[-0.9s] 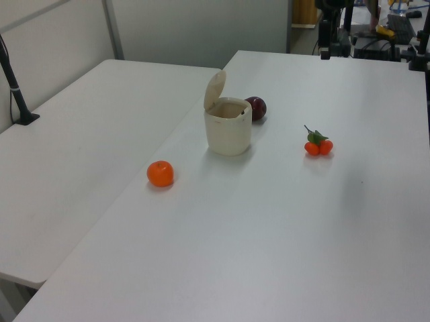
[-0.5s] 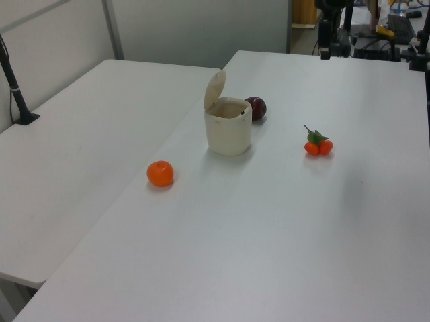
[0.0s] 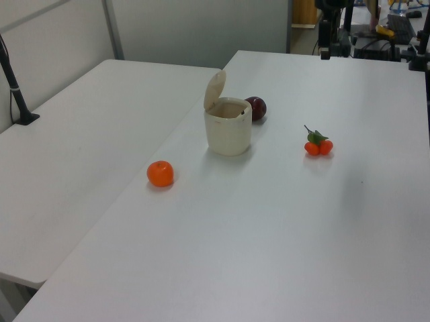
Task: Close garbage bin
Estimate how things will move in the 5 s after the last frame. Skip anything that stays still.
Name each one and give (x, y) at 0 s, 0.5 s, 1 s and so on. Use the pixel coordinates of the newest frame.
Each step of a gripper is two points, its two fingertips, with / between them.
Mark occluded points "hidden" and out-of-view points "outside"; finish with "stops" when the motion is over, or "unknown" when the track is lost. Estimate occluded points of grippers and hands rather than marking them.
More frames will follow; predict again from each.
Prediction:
cream garbage bin lid: (215, 90) (215, 90) (215, 90) (215, 90) (215, 90) (215, 90) (215, 90) (215, 90) (221, 96) (225, 102) (227, 107)
gripper: (332, 43)/(325, 59) (330, 52)/(327, 59) (327, 56)/(327, 56) (286, 61)/(286, 61) (239, 51)/(239, 51) (219, 45)/(219, 46) (211, 62)/(211, 62) (213, 68)/(213, 68) (227, 80)/(227, 80) (233, 97)/(233, 97) (236, 107)/(236, 107)

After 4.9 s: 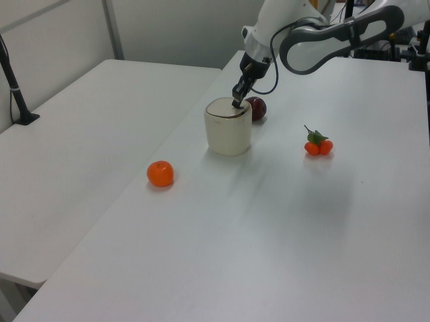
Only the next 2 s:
gripper: (235, 105)/(235, 105) (236, 108)/(236, 108) (236, 108)/(236, 108) (236, 108)/(236, 108) (249, 90)/(248, 90)

